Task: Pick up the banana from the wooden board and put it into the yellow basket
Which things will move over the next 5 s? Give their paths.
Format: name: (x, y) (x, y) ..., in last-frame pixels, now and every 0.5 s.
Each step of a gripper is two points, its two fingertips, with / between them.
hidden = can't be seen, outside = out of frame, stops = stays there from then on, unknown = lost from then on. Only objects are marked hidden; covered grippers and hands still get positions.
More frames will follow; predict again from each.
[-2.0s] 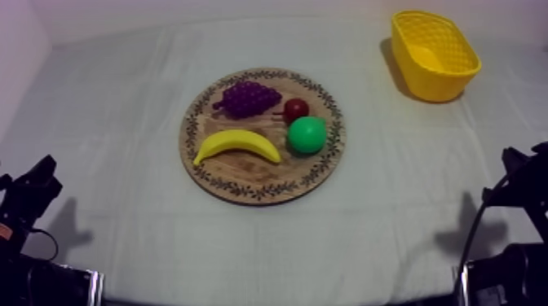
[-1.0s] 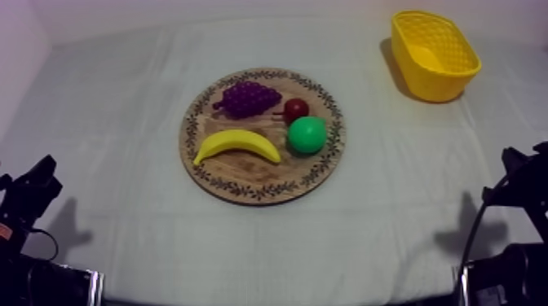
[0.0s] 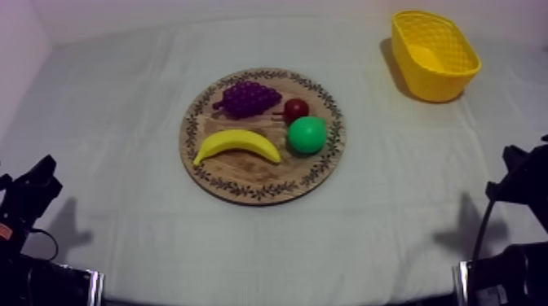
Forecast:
robot's right gripper: (507, 151)/(508, 150) (507, 70)/(508, 69) (399, 9)/(399, 8) (305, 88)/(306, 87) (296, 132)/(302, 66) (284, 139)/(287, 74) (262, 154)/(264, 97) (244, 158)/(248, 108) (242, 159)/(249, 114) (243, 165)/(248, 124) (247, 159)/(250, 129)

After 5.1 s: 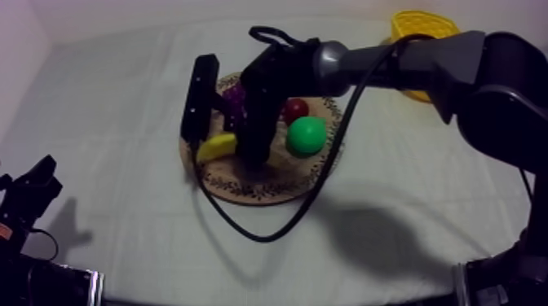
yellow banana: (237, 148) (238, 127) (266, 44) (336, 2) (418, 5) (439, 25) (437, 45) (433, 56) (431, 60) stops
robot's right gripper: (248, 161)/(251, 136) (248, 145)/(249, 127) (269, 42)/(275, 25) outside outside (434, 38)/(446, 33) (431, 54)/(442, 49) (427, 55)/(444, 48) (464, 32)/(466, 32) (508, 49)/(508, 49) (492, 132)/(493, 132)

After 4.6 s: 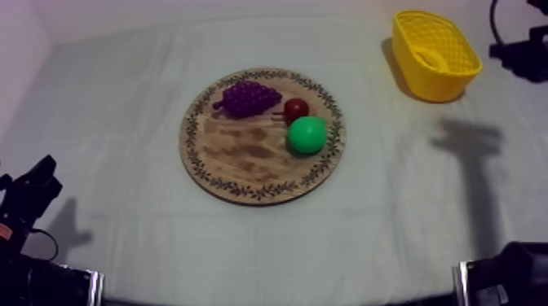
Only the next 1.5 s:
robot's right gripper: (505, 59)/(506, 59) (494, 144)/(494, 144) (497, 162)/(498, 162) (498, 155)/(499, 154)

